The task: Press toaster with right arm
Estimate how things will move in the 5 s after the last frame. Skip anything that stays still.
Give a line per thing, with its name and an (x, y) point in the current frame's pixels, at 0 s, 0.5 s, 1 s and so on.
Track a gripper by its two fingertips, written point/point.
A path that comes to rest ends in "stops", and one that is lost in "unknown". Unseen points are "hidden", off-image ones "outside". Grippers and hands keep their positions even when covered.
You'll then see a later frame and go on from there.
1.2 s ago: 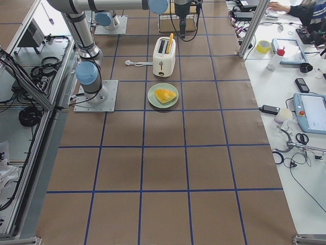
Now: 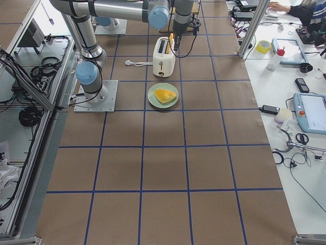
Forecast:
robot gripper: (175, 51)/(177, 51) (171, 56)/(172, 56) (166, 62)/(167, 62) (162, 67)/(163, 67) (162, 68)/(164, 68) (163, 68)/(165, 68) (163, 69)/(165, 69) (163, 72)/(164, 72) stops

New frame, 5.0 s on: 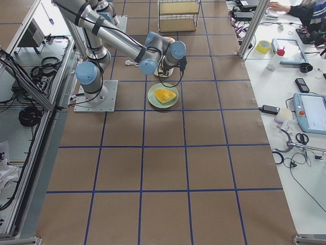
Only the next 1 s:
robot gripper: (163, 73)/(165, 73) (170, 63)/(172, 63) (177, 53)/(179, 53)

